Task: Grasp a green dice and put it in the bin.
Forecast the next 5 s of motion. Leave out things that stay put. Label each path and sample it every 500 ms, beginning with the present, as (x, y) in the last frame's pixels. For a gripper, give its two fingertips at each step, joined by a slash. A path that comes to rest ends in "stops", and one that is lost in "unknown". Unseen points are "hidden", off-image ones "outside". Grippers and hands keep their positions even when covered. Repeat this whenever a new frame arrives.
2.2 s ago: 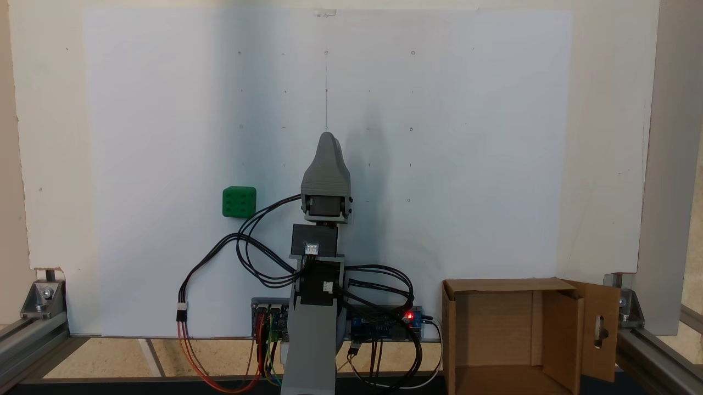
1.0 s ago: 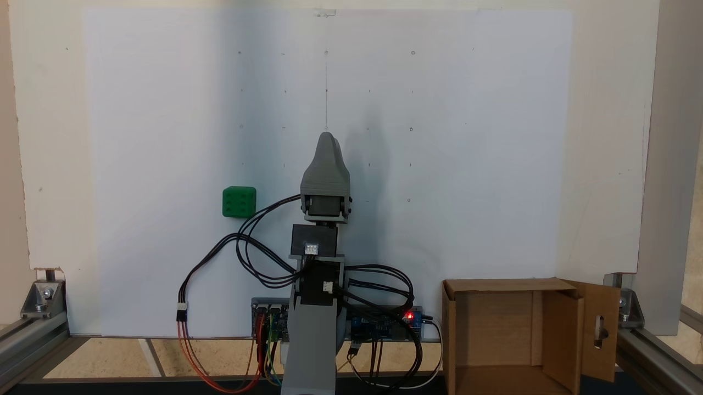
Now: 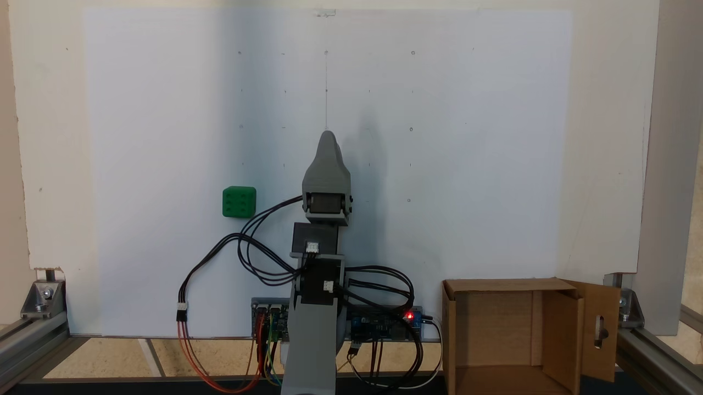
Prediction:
grey robot gripper: (328, 132)/(332, 138) (333, 132)/(333, 143) (301, 143)/(301, 165) (263, 152)/(261, 182) (233, 146)/(236, 183) (238, 154)/(239, 192) (243, 161)/(243, 202) (236, 170)/(237, 209) (233, 173)/(235, 213) stops

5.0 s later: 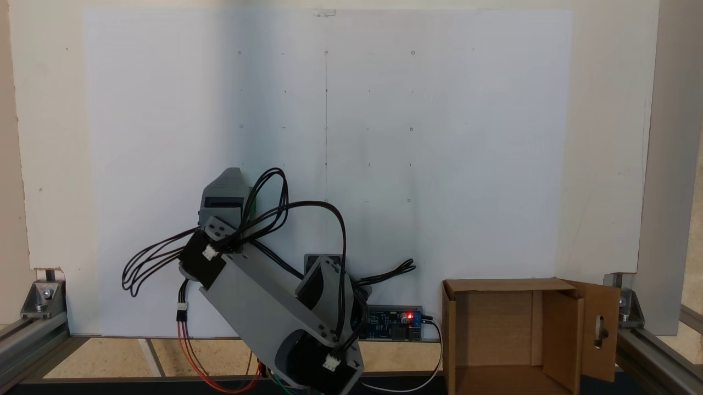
green dice: hidden hidden hidden hidden hidden hidden (315, 133) (467, 201) (520, 298) (516, 325) (505, 320)
grey robot gripper: (234, 170)/(234, 216) (237, 168)/(235, 217) (240, 167)/(236, 217) (241, 178)/(236, 217) (261, 170)/(252, 202) (296, 147)/(278, 178) (330, 124)/(304, 153) (494, 200)/(454, 213) (542, 305)/(503, 306) (574, 343)/(512, 343) (593, 212)/(545, 229)

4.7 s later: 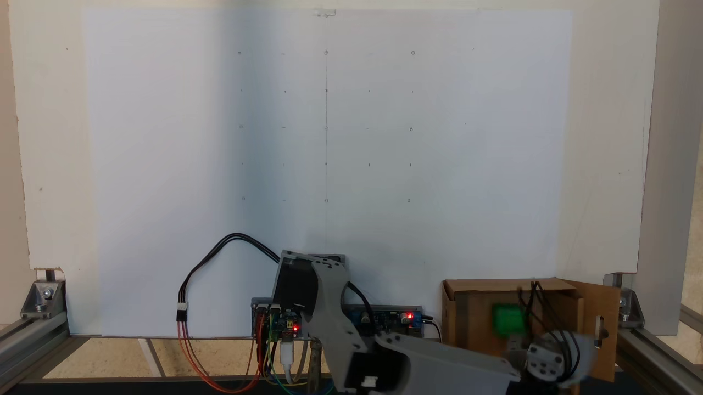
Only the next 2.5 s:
grey robot gripper: (592, 342)/(513, 345) (593, 125)/(567, 151) (413, 105)/(413, 125) (307, 103)/(322, 115) (306, 135)/(320, 125) (305, 154)/(320, 132)

